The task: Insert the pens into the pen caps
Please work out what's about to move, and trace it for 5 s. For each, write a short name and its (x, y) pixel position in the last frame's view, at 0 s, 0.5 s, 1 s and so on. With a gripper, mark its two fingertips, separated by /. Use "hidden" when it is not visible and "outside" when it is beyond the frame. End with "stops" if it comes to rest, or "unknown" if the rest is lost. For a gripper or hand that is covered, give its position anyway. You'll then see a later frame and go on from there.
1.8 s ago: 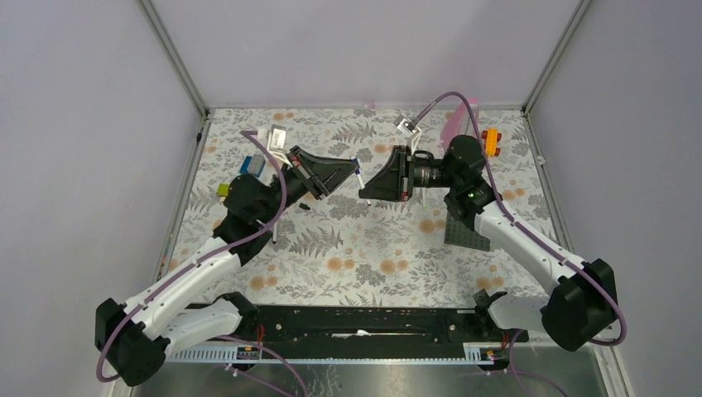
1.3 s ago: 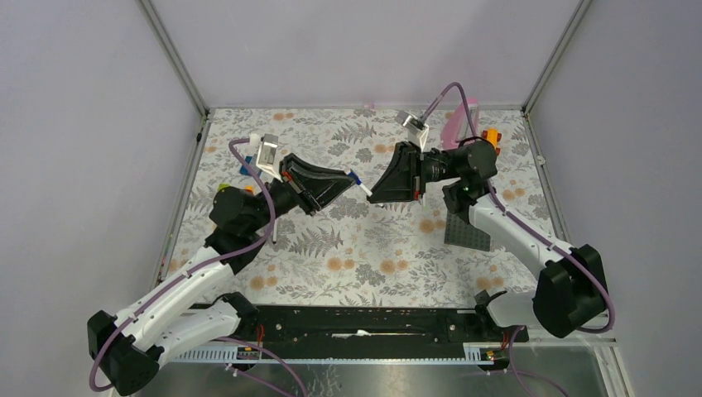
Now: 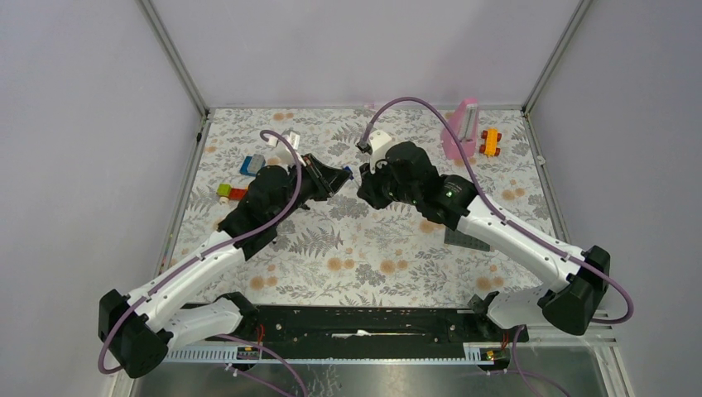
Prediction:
blue pen cap: (349, 172) (349, 176) (348, 176) (357, 172) (380, 165) (399, 172) hidden hidden hidden hidden hidden
white pen with blue tip: (358, 185) (359, 191) (358, 195) (365, 190) (385, 184) (402, 192) (407, 190) (412, 189) (412, 189) hidden hidden
robot's left gripper: (349, 175)/(351, 174) (350, 177)/(351, 178) (350, 178)/(351, 179) (346, 193)/(355, 200) (301, 197)/(323, 206) (250, 213)/(282, 212) (245, 219)/(277, 215) (243, 219)/(276, 215) (248, 218)/(282, 214) (271, 218)/(305, 210) (282, 211)/(305, 197)
robot's right gripper: (359, 191)/(361, 190) (358, 195)/(359, 194) (355, 200)/(355, 198) (361, 195)/(361, 193) (385, 186)/(386, 185) (405, 195)/(408, 195) (409, 193)/(411, 193) (410, 192)/(415, 192) (402, 199)/(421, 199) (399, 196)/(419, 196) (396, 201)/(417, 201)

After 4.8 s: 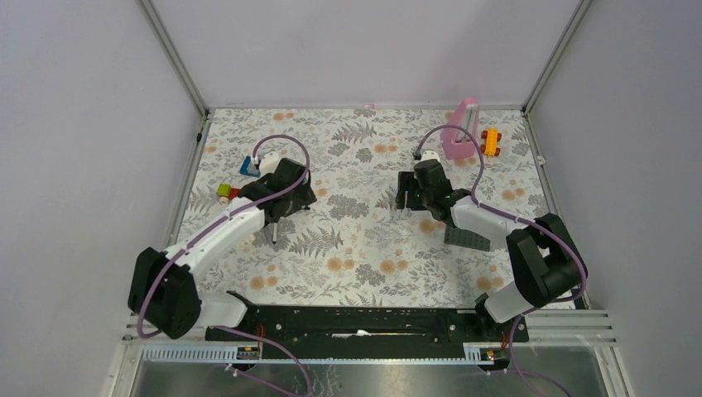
black pen cap: (304, 206) (304, 206) (304, 206) (304, 206) (307, 206) (313, 215) (316, 211) (319, 213) (332, 230) (338, 238) (338, 238)
robot's left gripper: (281, 210)/(306, 197) (289, 211)/(307, 198) (295, 208)/(310, 197) (296, 209)/(307, 201) (305, 202)/(306, 201) (311, 211)/(313, 210) (314, 203)/(315, 202) (317, 207)/(318, 207) (334, 231)/(336, 231) (332, 232)/(342, 231) (307, 221)/(326, 218)
robot's right gripper: (397, 200)/(417, 199) (395, 201)/(416, 201) (395, 202)/(415, 201) (395, 201)/(415, 201) (395, 201)/(415, 200) (393, 204)/(412, 202) (359, 219)/(372, 215) (344, 214)/(355, 212) (374, 215)/(390, 214) (384, 223)/(402, 222) (384, 225)/(402, 223)

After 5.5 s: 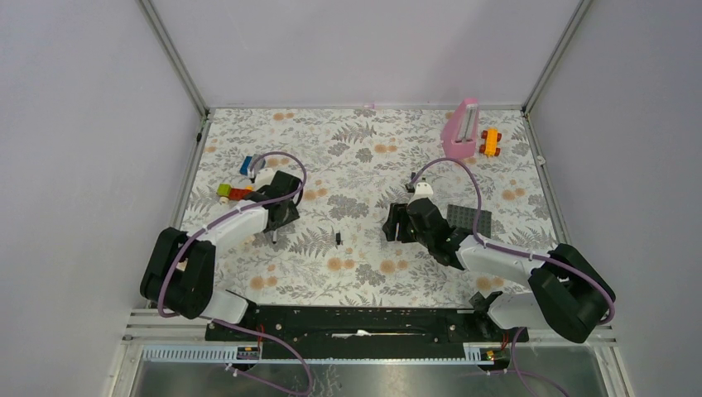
white pen with black tip: (274, 230) (274, 230) (281, 229) (295, 231) (316, 245) (326, 244) (333, 243) stops
robot's left gripper: (271, 223)/(287, 216) (267, 226)/(283, 218) (279, 221)/(280, 220) (297, 223)/(298, 223) (312, 234)/(316, 234) (308, 234)/(323, 234) (326, 242)/(335, 242) (330, 242)/(337, 242) (331, 244)/(337, 244) (335, 247)/(337, 248) (332, 250)/(333, 250)

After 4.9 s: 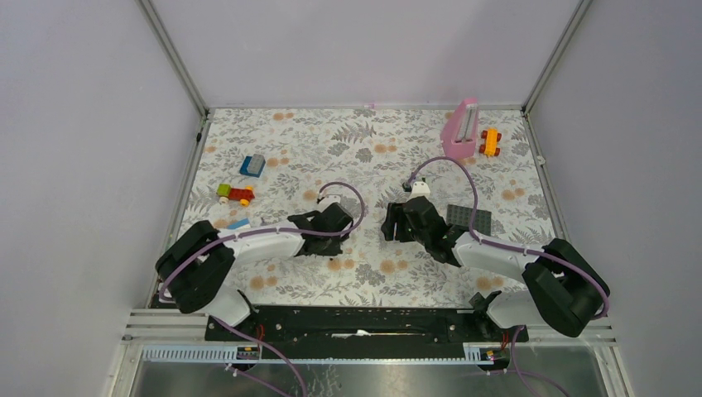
white pen with black tip: (332, 247) (347, 232) (361, 223) (371, 216) (369, 216) (365, 223) (366, 232) stops
robot's left gripper: (334, 249)/(334, 249) (348, 231)/(349, 231) (367, 221)/(367, 221) stops
robot's right gripper: (382, 227)/(401, 226) (369, 235)/(382, 230) (362, 233)/(368, 228) (362, 232)/(365, 229) (363, 233)/(364, 233) (361, 240)/(362, 240) (360, 245)/(361, 243) (358, 244)/(360, 240) stops

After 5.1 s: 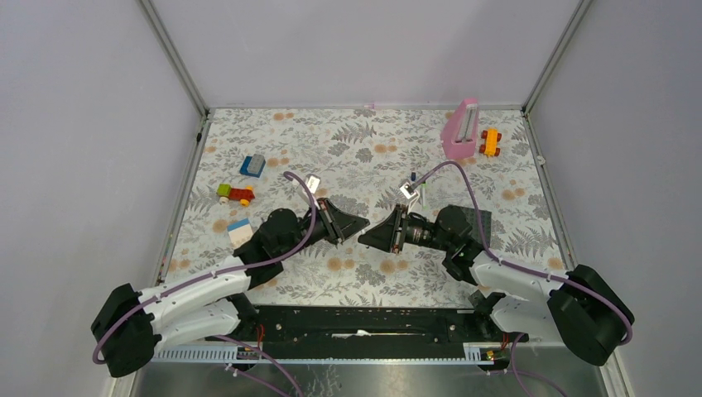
black pen cap: (343, 238) (343, 238) (343, 238) (343, 238) hidden hidden hidden hidden (347, 241) (344, 237) (328, 209)
white pen with black tip: (365, 234) (366, 232) (377, 225) (384, 227) (387, 226) (387, 226) (387, 226) (387, 225) (388, 224) (391, 221) (382, 207)
robot's left gripper: (367, 219)/(368, 219) (362, 220)/(367, 220) (327, 218)/(344, 218) (324, 228)/(345, 231) (336, 233)/(351, 237) (346, 237)/(349, 237) (341, 237)/(354, 240) (343, 235)/(354, 238) (348, 237)/(352, 238) (346, 233)/(348, 234) (329, 204)/(331, 204)
robot's right gripper: (358, 238)/(359, 237) (357, 237)/(358, 236) (373, 230)/(375, 229) (379, 234)/(381, 233) (383, 231)/(385, 230) (383, 231)/(385, 230) (384, 230)/(386, 229) (384, 229)/(386, 229) (385, 229)/(387, 228) (388, 227)/(390, 226) (377, 217)/(379, 216)

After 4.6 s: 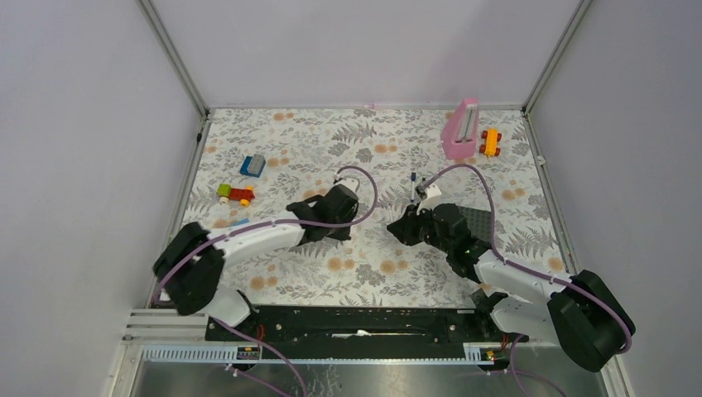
black pen cap: (343, 237) (326, 204) (329, 187) (334, 186) (341, 191) stops
white pen with black tip: (392, 220) (381, 205) (365, 214) (359, 215) (356, 215) (353, 214) (353, 214) (353, 213) (353, 212) stops
robot's left gripper: (345, 230)/(347, 230) (326, 200)/(328, 200) (322, 177)/(324, 177) (341, 180)/(342, 181) stops
robot's right gripper: (388, 226)/(390, 226) (377, 214)/(378, 213) (360, 214)/(360, 212) (351, 229)/(352, 227) (351, 229)/(351, 226) (350, 227)/(351, 224) (350, 225)/(351, 223) (350, 223)/(351, 221) (350, 221)/(350, 218) (348, 220)/(349, 217) (346, 216)/(347, 214)

